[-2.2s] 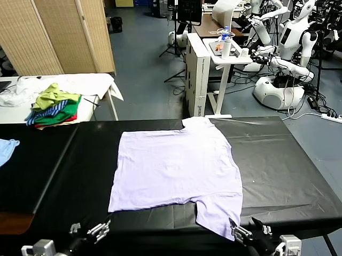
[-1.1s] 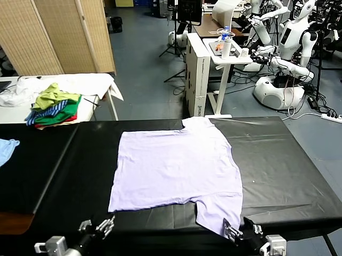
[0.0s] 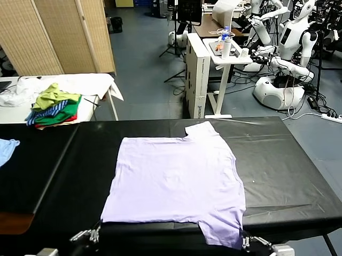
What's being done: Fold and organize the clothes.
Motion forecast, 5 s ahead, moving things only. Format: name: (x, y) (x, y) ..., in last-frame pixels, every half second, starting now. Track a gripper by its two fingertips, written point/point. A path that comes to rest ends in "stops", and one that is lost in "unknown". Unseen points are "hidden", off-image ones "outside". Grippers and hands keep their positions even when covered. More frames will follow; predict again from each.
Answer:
lavender T-shirt: (179, 182) (178, 175) (176, 166) (176, 164) (177, 163) (177, 164) (177, 164) (177, 165) (176, 171) (171, 181) (168, 187)
robot's left gripper: (104, 218)/(106, 218) (103, 200)/(105, 200) (105, 177)/(107, 177) (108, 170)/(110, 170) (112, 172)/(114, 172) (101, 179)/(121, 177) (102, 184)/(123, 183) (113, 185)/(117, 185) (106, 193)/(108, 193) (97, 209)/(99, 209) (84, 218)/(98, 218)
robot's right gripper: (238, 216)/(235, 216) (230, 185)/(228, 185) (227, 170)/(225, 170) (227, 163)/(225, 163) (230, 167)/(222, 167) (248, 181)/(228, 182) (247, 188)/(230, 189) (240, 189)/(238, 189) (240, 198)/(238, 198) (236, 214)/(234, 215) (247, 213)/(224, 219)

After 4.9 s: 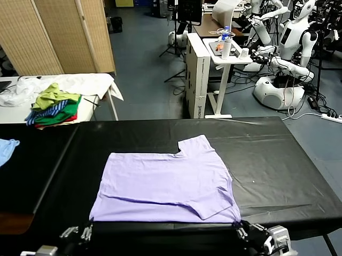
lavender T-shirt: (168, 187) (168, 187) (168, 187) (168, 187) (168, 187) (168, 187) (169, 187) (168, 186) (167, 185) (167, 191) (166, 196)
robot's left gripper: (89, 216)/(97, 216) (74, 200)/(99, 196) (94, 165)/(113, 161) (106, 155)/(123, 152) (105, 153)/(122, 151) (108, 154)/(119, 153) (113, 158)/(116, 158) (113, 154)/(114, 154) (106, 152)/(108, 152) (108, 161)/(110, 161) (102, 174)/(104, 174)
robot's right gripper: (246, 216)/(226, 222) (245, 172)/(224, 177) (227, 147)/(209, 151) (220, 141)/(203, 144) (219, 141)/(202, 144) (216, 143)/(204, 145) (210, 143)/(207, 143) (209, 136)/(208, 136) (216, 139)/(214, 140) (225, 160)/(224, 161) (226, 175)/(224, 175)

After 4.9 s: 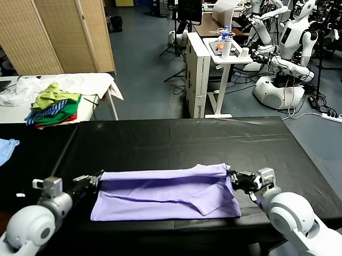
robot's left gripper: (104, 171)/(106, 171) (100, 188)/(102, 189) (98, 198)/(101, 199) (86, 189)/(108, 190) (90, 185)/(111, 185) (95, 186)/(107, 186) (106, 179)/(108, 179) (100, 171)/(110, 171) (90, 182)/(110, 179) (92, 188)/(110, 184) (101, 188)/(111, 186)
robot's right gripper: (227, 172)/(225, 173) (225, 181)/(224, 181) (225, 181)/(216, 185) (239, 168)/(219, 173) (228, 164)/(210, 168) (220, 165)/(213, 166) (219, 164)/(217, 164) (230, 162)/(211, 165) (237, 161)/(218, 163) stops

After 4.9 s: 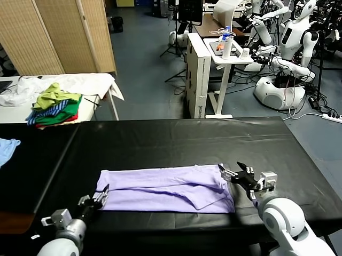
lavender T-shirt: (166, 190) (166, 190) (140, 189) (132, 188) (144, 188) (150, 188) (153, 188) stops
robot's left gripper: (99, 189)/(113, 186) (101, 186)/(103, 186) (67, 178)/(71, 178) (87, 171)/(90, 171) (133, 174)/(136, 174) (156, 174)/(158, 173) (166, 174)/(168, 174) (169, 176)/(179, 176) (143, 172)/(163, 171) (111, 171)/(133, 171) (112, 177)/(131, 175)
robot's right gripper: (237, 160)/(218, 162) (236, 160)/(217, 162) (236, 162)/(217, 163) (240, 166)/(220, 167) (248, 172)/(228, 172) (250, 177)/(230, 177) (250, 178)/(229, 178) (234, 177)/(214, 180) (203, 170)/(184, 177) (197, 169)/(179, 179) (218, 159)/(198, 165)

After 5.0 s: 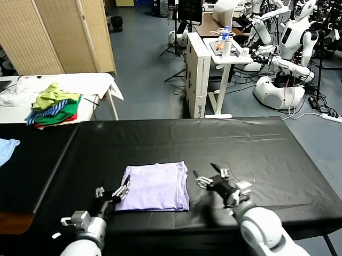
lavender T-shirt: (154, 188) (154, 188) (153, 187) (144, 187) (98, 187) (68, 186) (99, 189) (113, 193) (116, 194) (121, 193) (131, 191)
robot's left gripper: (112, 177)/(131, 175) (117, 183)/(134, 179) (124, 183)/(132, 180) (119, 179)/(122, 178) (72, 172)/(75, 172) (59, 163)/(62, 163) (125, 174)/(129, 174) (136, 180)/(158, 181) (109, 176)/(132, 176) (101, 180)/(125, 179) (98, 181)/(121, 180)
robot's right gripper: (218, 159)/(198, 165) (229, 155)/(208, 161) (230, 156)/(209, 161) (233, 157)/(212, 162) (231, 160)/(211, 164) (231, 164)/(211, 168) (232, 168)/(212, 172) (207, 178)/(188, 183) (166, 193)/(146, 199) (149, 195)/(137, 198) (166, 188)/(164, 189)

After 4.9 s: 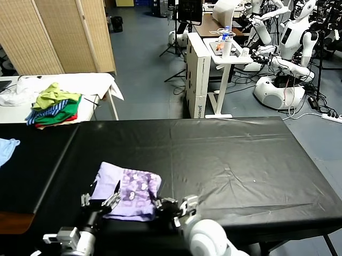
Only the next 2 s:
lavender T-shirt: (125, 193) (157, 185) (164, 184) stops
robot's left gripper: (98, 181)/(122, 180) (100, 182)/(123, 181) (98, 185)/(122, 183) (93, 192)/(117, 190) (92, 206)/(117, 205)
robot's right gripper: (158, 192)/(156, 192) (195, 179)/(192, 179) (221, 161)/(202, 168) (245, 162)/(223, 168) (251, 184)/(229, 189)

